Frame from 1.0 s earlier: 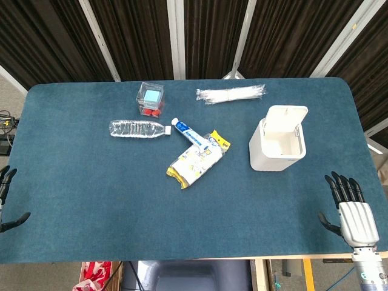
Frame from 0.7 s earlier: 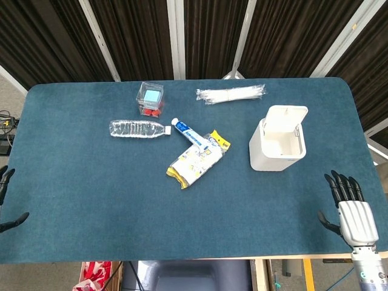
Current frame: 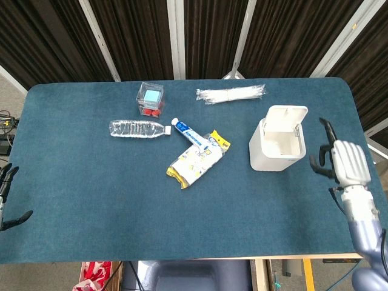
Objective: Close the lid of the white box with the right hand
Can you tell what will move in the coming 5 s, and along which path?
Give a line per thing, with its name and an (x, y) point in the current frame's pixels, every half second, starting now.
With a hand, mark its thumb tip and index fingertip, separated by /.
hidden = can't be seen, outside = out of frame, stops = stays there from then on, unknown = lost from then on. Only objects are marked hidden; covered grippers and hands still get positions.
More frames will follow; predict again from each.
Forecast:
right robot hand: (311, 157)/(321, 119) (302, 121)/(305, 92) (288, 119)/(286, 100) (287, 125)/(282, 113) (285, 136)/(278, 129) (287, 147)/(280, 138) (290, 154)/(284, 140) (289, 155)/(284, 140) (288, 158)/(283, 143) (287, 158)/(283, 144) (290, 149)/(284, 135)

